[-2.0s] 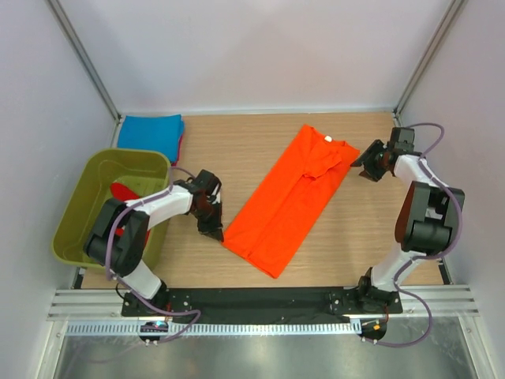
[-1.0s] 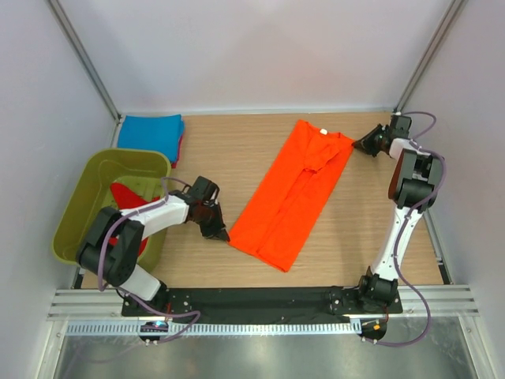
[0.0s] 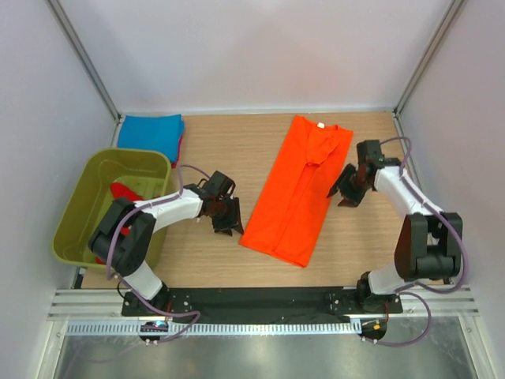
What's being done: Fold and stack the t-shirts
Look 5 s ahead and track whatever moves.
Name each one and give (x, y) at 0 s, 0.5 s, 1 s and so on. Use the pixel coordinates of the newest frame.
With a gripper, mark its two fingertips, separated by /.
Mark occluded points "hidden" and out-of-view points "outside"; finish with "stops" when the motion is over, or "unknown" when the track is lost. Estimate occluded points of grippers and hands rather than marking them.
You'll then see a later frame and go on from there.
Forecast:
robot's left gripper: (233, 234)/(243, 232) (242, 239)/(249, 238) (245, 242)/(251, 242) (238, 242)/(247, 242) (242, 250)/(251, 250) (251, 252)/(260, 252) (253, 254)/(261, 253) (251, 256)/(258, 255) (253, 259)/(258, 258) (256, 260)/(256, 260) (257, 254)/(257, 254)
robot's right gripper: (329, 197)/(339, 205) (312, 248)/(324, 254) (305, 256)/(316, 261) (310, 262)/(314, 263) (320, 267)/(320, 267) (324, 268)/(324, 268) (323, 270)/(329, 273) (322, 274)/(328, 277) (321, 275)/(325, 276) (323, 275)/(323, 275) (323, 264)/(323, 264)

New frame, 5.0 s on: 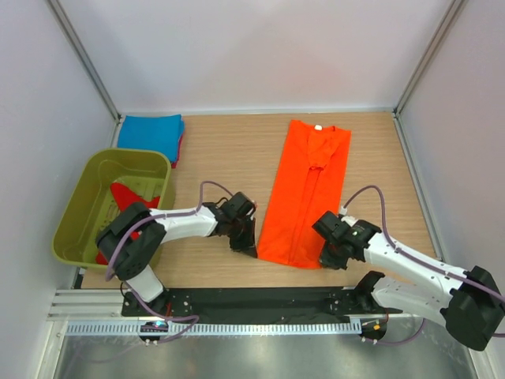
orange t-shirt: (305, 195) (308, 182) (310, 172) (314, 164) (314, 161) (314, 158) (314, 157) (313, 156) (313, 156) (312, 159) (293, 181)
robot's left gripper: (256, 255)/(256, 255) (266, 225)/(266, 225) (273, 190)/(273, 190) (288, 163)/(288, 163) (289, 150)/(289, 150) (292, 141)/(292, 141) (283, 140)/(286, 137) (267, 158)/(273, 155) (268, 180)/(275, 178) (273, 186)/(273, 186) (256, 218)/(256, 218)
robot's right gripper: (323, 266)/(323, 266) (322, 243)/(323, 243) (334, 213)/(334, 213) (340, 187)/(340, 187) (341, 176)/(341, 176) (342, 168)/(342, 168) (334, 157)/(344, 164) (335, 174)/(347, 182) (329, 196)/(340, 204) (332, 193)/(344, 201) (330, 202)/(342, 209)

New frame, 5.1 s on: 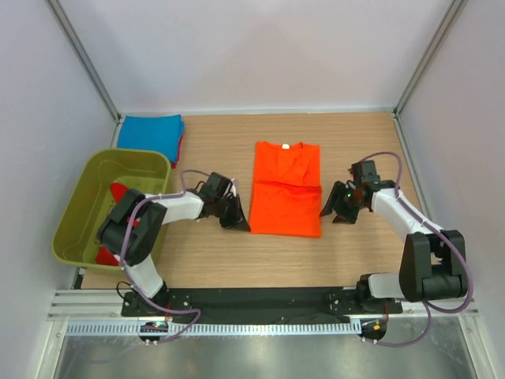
orange t-shirt: (286, 189) (283, 194) (281, 196) (281, 196) (281, 196) (281, 196) (280, 194) (278, 193) stops
robot's left gripper: (249, 229)/(249, 229) (242, 208)/(249, 206) (245, 199)/(252, 198) (248, 194)/(255, 193) (250, 192)/(257, 191) (254, 190)/(256, 190) (252, 186)/(252, 186) (249, 188)/(250, 187) (240, 178)/(246, 177) (250, 192)/(255, 191) (244, 190)/(249, 189)
robot's right gripper: (321, 215)/(333, 221) (312, 227)/(324, 231) (312, 206)/(321, 208) (310, 198)/(317, 199) (309, 196)/(316, 197) (311, 195)/(313, 195) (312, 190)/(312, 190) (309, 190)/(314, 191) (313, 191)/(314, 191) (309, 196)/(310, 196) (308, 194)/(313, 195)

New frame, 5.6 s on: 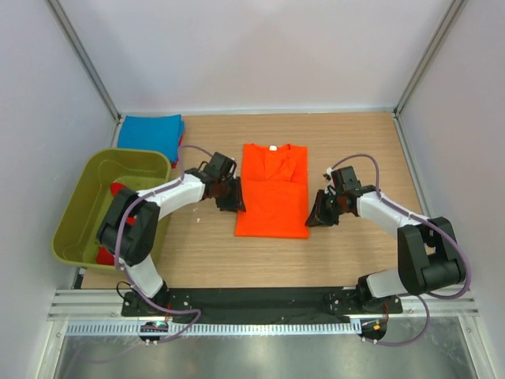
robot's left gripper: (239, 210)/(245, 209) (234, 219)/(240, 218) (230, 229)/(238, 227) (239, 228)/(239, 228) (235, 233)/(239, 232) (232, 198)/(239, 196) (233, 196)/(240, 194) (240, 193)/(244, 192) (243, 191)/(243, 191) (241, 188)/(245, 187) (237, 186)/(242, 185)
robot's right gripper: (307, 223)/(309, 224) (308, 234)/(311, 235) (306, 237)/(313, 240) (308, 238)/(313, 240) (307, 236)/(312, 239) (305, 220)/(311, 222) (304, 196)/(309, 199) (298, 190)/(302, 192) (301, 187)/(301, 187) (299, 183)/(299, 183) (299, 183)/(299, 183)

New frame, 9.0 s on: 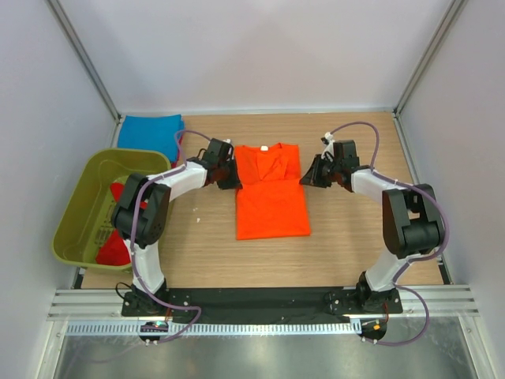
orange t-shirt: (271, 192) (270, 190) (269, 189) (269, 189) (270, 189) (271, 191) (271, 193) (273, 196) (273, 190) (272, 183) (271, 174)
robot's left gripper: (241, 186)/(241, 186) (240, 180)/(240, 180) (236, 186)/(236, 186) (231, 186)/(238, 185) (226, 200)/(236, 199) (228, 228)/(239, 225) (237, 231)/(237, 231) (235, 228)/(235, 228) (238, 201)/(238, 201) (238, 171)/(238, 171) (246, 150)/(246, 150)
robot's right gripper: (301, 182)/(301, 182) (301, 181)/(301, 181) (301, 178)/(301, 178) (302, 183)/(302, 183) (303, 190)/(313, 193) (299, 225)/(307, 229) (307, 233)/(307, 233) (314, 233)/(314, 233) (316, 212)/(316, 212) (309, 183)/(309, 183) (308, 168)/(308, 168)

